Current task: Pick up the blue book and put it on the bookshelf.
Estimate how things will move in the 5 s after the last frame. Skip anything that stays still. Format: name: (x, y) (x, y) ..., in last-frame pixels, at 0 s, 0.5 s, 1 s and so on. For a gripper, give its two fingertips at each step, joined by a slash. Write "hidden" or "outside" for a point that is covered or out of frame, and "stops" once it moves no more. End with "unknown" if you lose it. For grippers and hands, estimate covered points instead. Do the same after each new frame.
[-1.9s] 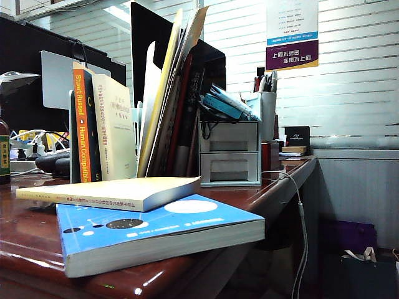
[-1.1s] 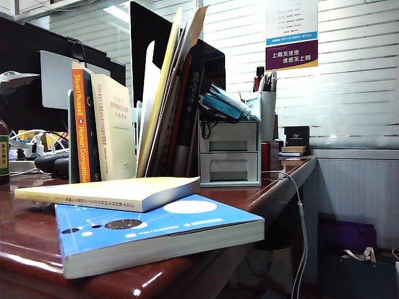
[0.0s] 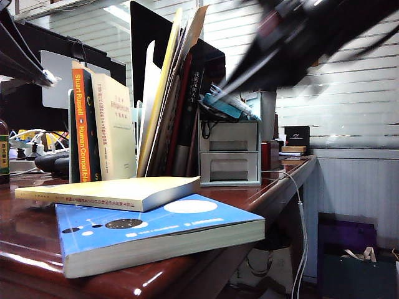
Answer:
pale yellow book: (111, 192) (111, 192) (111, 192) (108, 192) (86, 190) (67, 190) (61, 190) stops
robot's left gripper: (50, 84)/(52, 81) (51, 79)/(54, 76) (52, 78)/(55, 74) (54, 72)/(57, 69) (55, 71)/(57, 68) (55, 71)/(58, 68) (52, 83)/(54, 79) outside/(10, 176) outside/(56, 165) (32, 236)/(87, 171) (45, 235)/(95, 170)
robot's right gripper: (221, 92)/(221, 92) (183, 153)/(183, 153) (172, 186)/(172, 186) (183, 191)/(183, 191) (153, 183)/(153, 183) (111, 180)/(111, 180) (168, 142)/(168, 142) (195, 154)/(195, 154) (201, 177)/(201, 177) (208, 173)/(208, 173) (214, 186)/(214, 186)

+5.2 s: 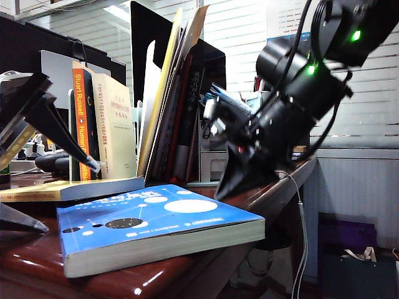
blue book: (152, 227) (152, 227) (146, 213) (128, 185) (111, 157) (111, 152) (112, 102) (113, 51) hidden hidden (117, 1)
pale yellow book: (61, 190) (61, 190) (62, 190) hidden hidden (60, 154) (58, 154) (62, 195) stops
robot's left gripper: (45, 235)/(95, 170) (56, 239)/(102, 174) (70, 230)/(105, 173) (80, 219)/(111, 160) (103, 177)/(123, 115) (113, 146)/(116, 136) (124, 94)/(124, 83) (122, 37)/(121, 25) outside outside outside
robot's right gripper: (215, 199)/(215, 199) (205, 209)/(205, 209) (203, 208)/(203, 208) (204, 207)/(204, 207) (184, 203)/(184, 203) (186, 188)/(186, 188) (205, 150)/(205, 150) (225, 107)/(225, 107) (226, 53)/(226, 53) outside outside

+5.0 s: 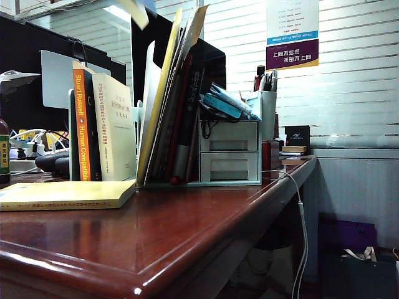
blue book: (118, 0) (100, 12) (119, 52) (117, 49) (118, 58) (120, 87) (127, 121) (124, 121) (123, 122) (125, 125) (126, 124)
robot's left gripper: outside outside (118, 44)/(124, 43) (112, 29)/(117, 28) (118, 47)/(123, 47) (115, 59)/(128, 57) (112, 50)/(129, 47) (100, 14)/(121, 10) (110, 86)/(131, 82) (116, 98)/(122, 97) outside

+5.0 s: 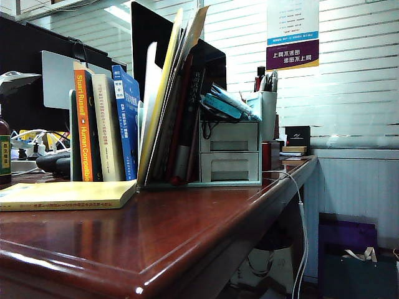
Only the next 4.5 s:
robot's right gripper: outside outside (335, 68)/(335, 68) (336, 95)/(336, 95) (336, 95)/(336, 95) (336, 95)/(336, 95) (341, 95)/(341, 95) outside outside outside

